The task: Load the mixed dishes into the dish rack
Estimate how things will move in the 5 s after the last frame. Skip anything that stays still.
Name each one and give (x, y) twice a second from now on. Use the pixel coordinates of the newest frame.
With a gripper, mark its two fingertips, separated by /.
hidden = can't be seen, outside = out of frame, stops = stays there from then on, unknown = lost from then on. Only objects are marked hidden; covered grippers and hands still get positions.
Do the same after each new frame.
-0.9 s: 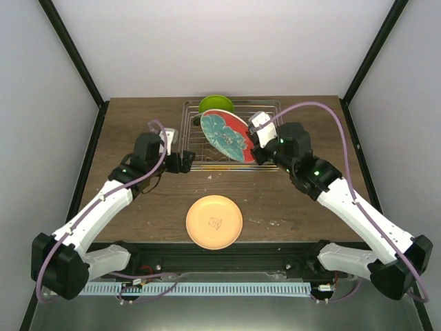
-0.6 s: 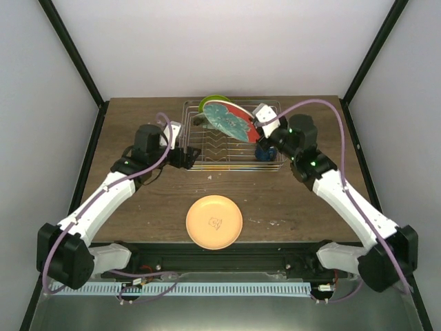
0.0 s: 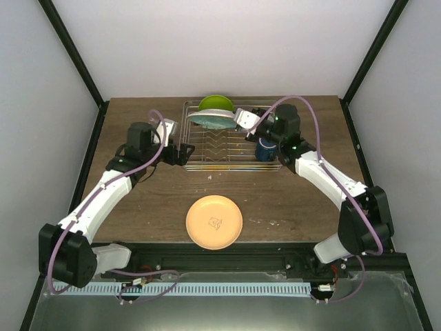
red and teal floral plate: (215, 121) (215, 126) (216, 130) stops
orange plate: (214, 222) (214, 222) (214, 222) (214, 222) (214, 222) (214, 222) (215, 222) (220, 219) (217, 208) (215, 205) (219, 202)
robot's left gripper: (172, 139)/(193, 147) (171, 142)/(191, 149) (172, 143)/(192, 150) (172, 149)/(192, 154) (177, 161)/(197, 166) (179, 202)/(201, 204) (188, 215)/(197, 216) (197, 211)/(198, 211) (187, 193)/(188, 193) (187, 195)/(188, 195) (195, 188)/(196, 189)
robot's right gripper: (233, 115)/(234, 113) (228, 123)/(229, 121) (229, 127)/(229, 125) (225, 130)/(231, 113) (215, 143)/(225, 126) (232, 166)/(249, 161) (242, 176)/(258, 174) (243, 182)/(259, 180) (239, 180)/(255, 178) (234, 187)/(247, 184) (233, 196)/(235, 195)

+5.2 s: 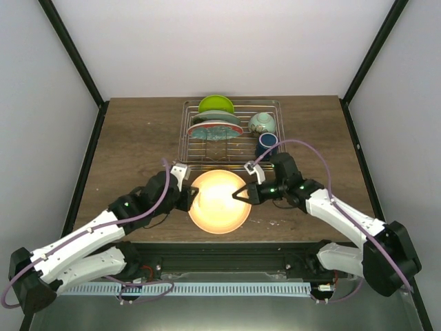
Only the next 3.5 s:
orange plate: (220, 201) (218, 172) (222, 148) (222, 137) (218, 144) (214, 150) stops
robot's left gripper: (192, 187)/(198, 189) (171, 185)/(196, 190) (170, 202)/(194, 206) (174, 200)/(198, 204) (176, 198)/(199, 202) (178, 198)/(201, 202) (181, 195)/(204, 199) (180, 179)/(202, 181)
robot's right gripper: (233, 196)/(235, 195) (234, 168)/(236, 167) (243, 133)/(246, 131) (235, 134)/(237, 131) (227, 139)/(228, 136) (224, 149)/(228, 138) (218, 166)/(231, 141) (265, 141)/(291, 135)

